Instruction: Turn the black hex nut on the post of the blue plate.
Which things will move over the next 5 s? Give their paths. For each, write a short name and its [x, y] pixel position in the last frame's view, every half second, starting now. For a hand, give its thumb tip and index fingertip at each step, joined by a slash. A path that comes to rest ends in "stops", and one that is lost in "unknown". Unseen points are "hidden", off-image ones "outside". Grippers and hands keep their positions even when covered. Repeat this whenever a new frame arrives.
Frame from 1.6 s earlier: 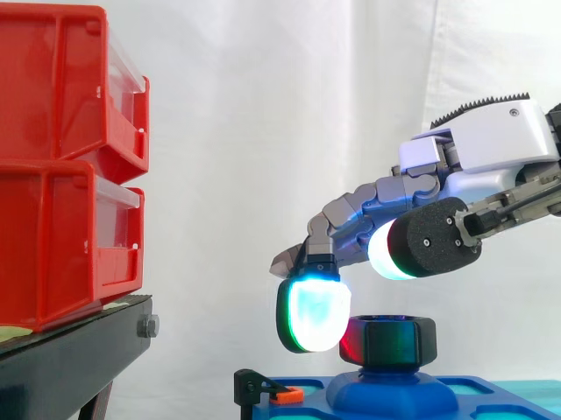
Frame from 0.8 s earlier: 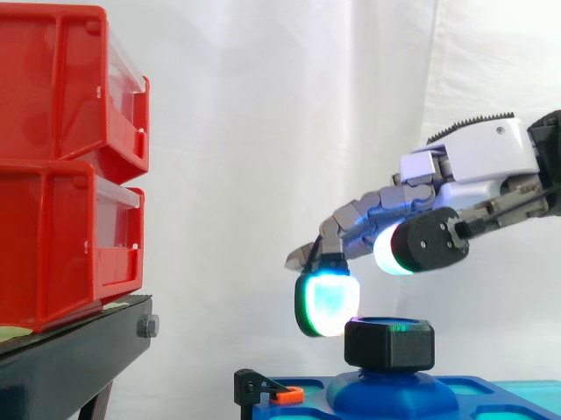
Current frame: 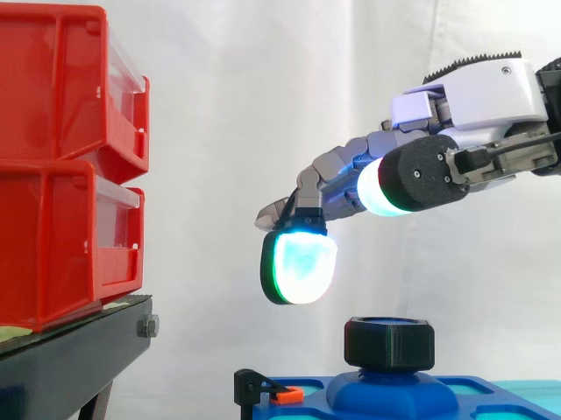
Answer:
five-fingered robot hand: [364, 192]/[302, 297] [375, 216]/[315, 315] [386, 240]/[327, 333] [391, 236]/[336, 325] [384, 209]/[328, 300] [375, 211]/[317, 306] [370, 234]/[313, 333] [377, 244]/[320, 338] [374, 232]/[315, 327] [367, 216]/[306, 314] [361, 199]/[296, 301]

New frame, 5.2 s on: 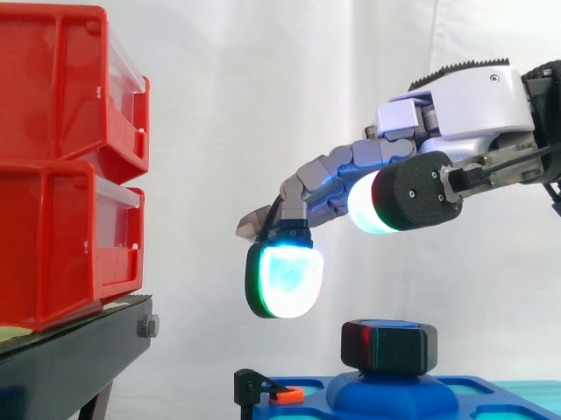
five-fingered robot hand: [354, 206]/[288, 312] [367, 226]/[310, 333] [377, 248]/[322, 343] [370, 230]/[312, 329] [363, 213]/[302, 314] [356, 195]/[293, 300] [363, 211]/[298, 317] [373, 226]/[315, 323] [384, 241]/[331, 330] [388, 238]/[337, 321] [381, 214]/[314, 304]

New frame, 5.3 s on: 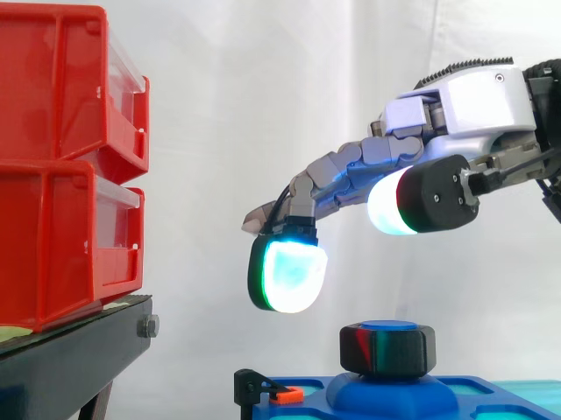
five-fingered robot hand: [374, 206]/[289, 306] [378, 224]/[295, 329] [385, 240]/[309, 342] [390, 249]/[321, 345] [397, 256]/[333, 345] [400, 251]/[339, 334] [391, 226]/[322, 314] [379, 215]/[294, 313] [394, 249]/[316, 352] [399, 258]/[320, 350] [407, 264]/[337, 347]

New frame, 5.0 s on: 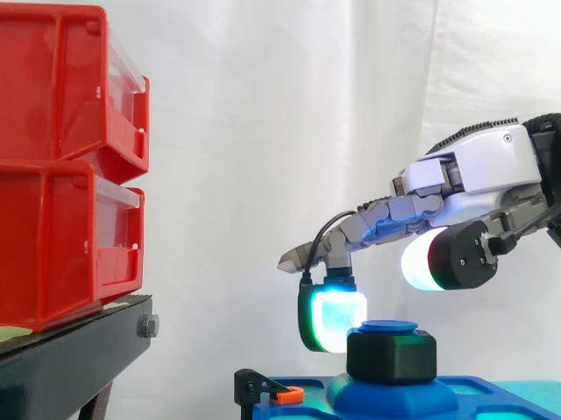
five-fingered robot hand: [407, 264]/[337, 347] [398, 243]/[331, 328] [375, 208]/[291, 309] [390, 241]/[306, 346] [396, 255]/[319, 352] [403, 266]/[333, 350] [402, 261]/[339, 341] [381, 234]/[305, 318] [389, 277]/[289, 331] [410, 333]/[295, 354] [417, 363]/[306, 373]

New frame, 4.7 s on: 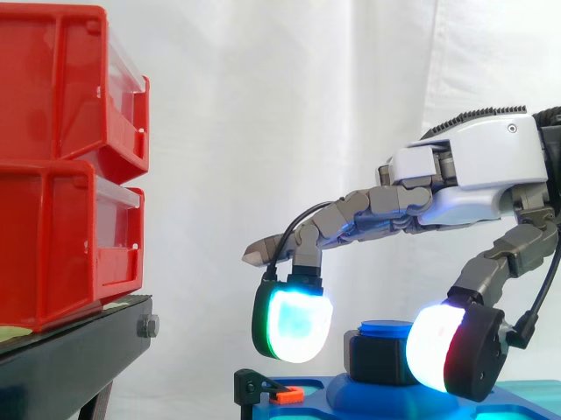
five-fingered robot hand: [414, 345]/[296, 357] [420, 375]/[312, 383] [413, 354]/[307, 370] [405, 333]/[301, 358] [409, 295]/[307, 330] [469, 168]/[362, 225] [544, 43]/[426, 129] [559, 18]/[447, 121] [559, 0]/[445, 88] stops

